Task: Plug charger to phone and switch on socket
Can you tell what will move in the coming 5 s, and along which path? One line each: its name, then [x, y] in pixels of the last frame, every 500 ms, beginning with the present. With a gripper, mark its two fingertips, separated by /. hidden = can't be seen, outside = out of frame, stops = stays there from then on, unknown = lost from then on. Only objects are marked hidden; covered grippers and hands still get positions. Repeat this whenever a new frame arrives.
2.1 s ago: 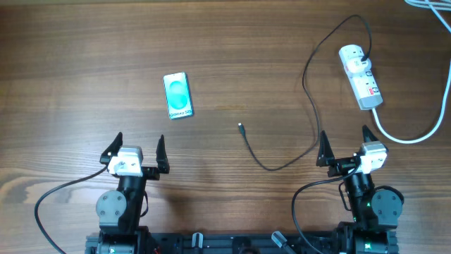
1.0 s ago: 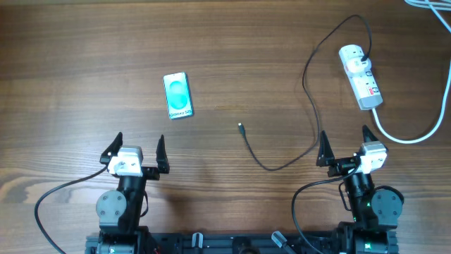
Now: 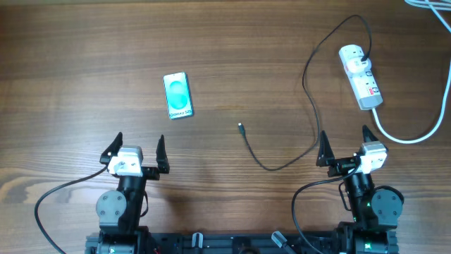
robot's left gripper: [122, 134]/[160, 136] [122, 134]/[160, 136] [118, 124]/[160, 129] [90, 107]/[145, 118] [102, 42]/[150, 46] [139, 85]/[174, 83] [154, 77]/[173, 74] [170, 96]/[175, 95] [160, 100]/[190, 91] stops

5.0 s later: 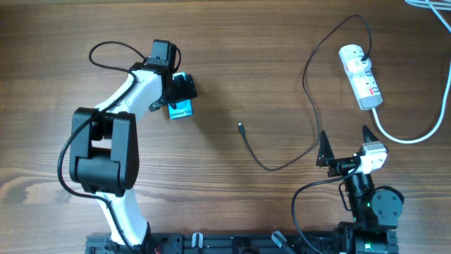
robot's left gripper: [162, 102]/[191, 93] [162, 104]/[191, 95] [169, 106]/[199, 99] [169, 109]/[198, 102] [165, 120]/[195, 113] [163, 102]/[192, 95] [167, 101]/[196, 94] [157, 99]/[187, 92] [158, 101]/[188, 94] [163, 106]/[187, 97] [161, 107]/[189, 96]

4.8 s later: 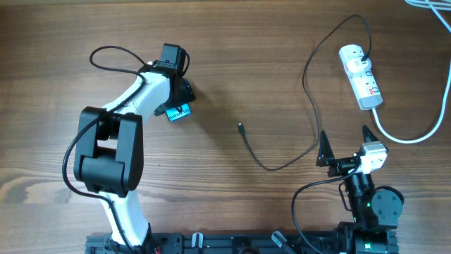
phone with turquoise screen: [173, 98] [174, 110] [174, 122] [175, 133] [176, 132] [178, 132] stops
robot's left gripper: [163, 108]/[187, 98] [165, 105]/[186, 97] [167, 123]/[185, 116] [164, 142]/[189, 132] [165, 135]/[194, 123] [166, 132]/[193, 121] [165, 134]/[194, 122] [167, 132]/[192, 122] [166, 133]/[193, 122] [168, 134]/[190, 125] [167, 131]/[192, 121]
robot's right gripper: [323, 132]/[362, 126] [323, 132]/[362, 126] [323, 132]/[362, 126] [323, 132]/[362, 126] [323, 132]/[362, 126] [323, 132]/[362, 126] [323, 132]/[362, 126] [323, 132]/[362, 126] [323, 132]/[362, 126] [323, 132]/[362, 126] [312, 136]/[349, 123]

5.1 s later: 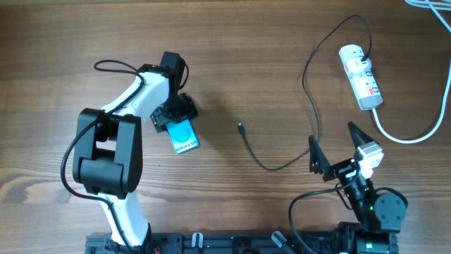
phone with turquoise screen: [180, 131] [185, 129] [194, 126] [201, 125] [203, 127] [205, 130] [207, 131] [207, 131] [203, 128] [204, 106] [203, 99]
robot's left gripper: [168, 129]/[190, 119] [174, 126]/[194, 117] [191, 120]/[211, 112] [192, 120]/[211, 112] [194, 123]/[213, 115] [197, 126]/[216, 117] [198, 125]/[218, 116] [197, 126]/[222, 113] [187, 119]/[207, 103] [198, 94]/[200, 86] [201, 91]/[201, 86]
robot's right gripper: [312, 136]/[348, 123] [307, 100]/[337, 93] [266, 101]/[282, 101] [206, 133]/[220, 130] [198, 133]/[216, 129] [202, 131]/[212, 131] [205, 136]/[211, 136] [206, 136]/[209, 136] [204, 133]/[204, 133] [204, 109]/[204, 110] [203, 108]/[203, 108]

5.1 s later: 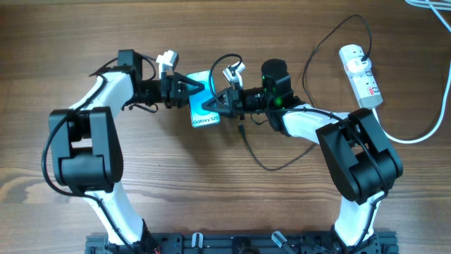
phone with turquoise screen: [202, 99] [202, 97] [202, 96] [202, 94] [202, 94] [201, 98] [197, 105] [193, 113] [192, 117] [195, 120] [196, 121]
robot's left gripper: [204, 92]/[204, 87] [207, 92]/[207, 90] [208, 90]/[208, 90] [208, 91]/[208, 90] [208, 91]/[208, 89] [208, 89]/[208, 89] [191, 111]/[192, 111] [180, 107]/[181, 106] [195, 114]/[196, 114] [193, 114]/[196, 114] [191, 115]/[195, 114]
robot's right gripper: [203, 107]/[203, 108] [201, 103]/[202, 104] [199, 99]/[204, 108] [202, 109]/[202, 110] [202, 110]/[202, 110] [201, 107]/[205, 112] [216, 119]/[226, 125] [221, 124]/[232, 128] stops

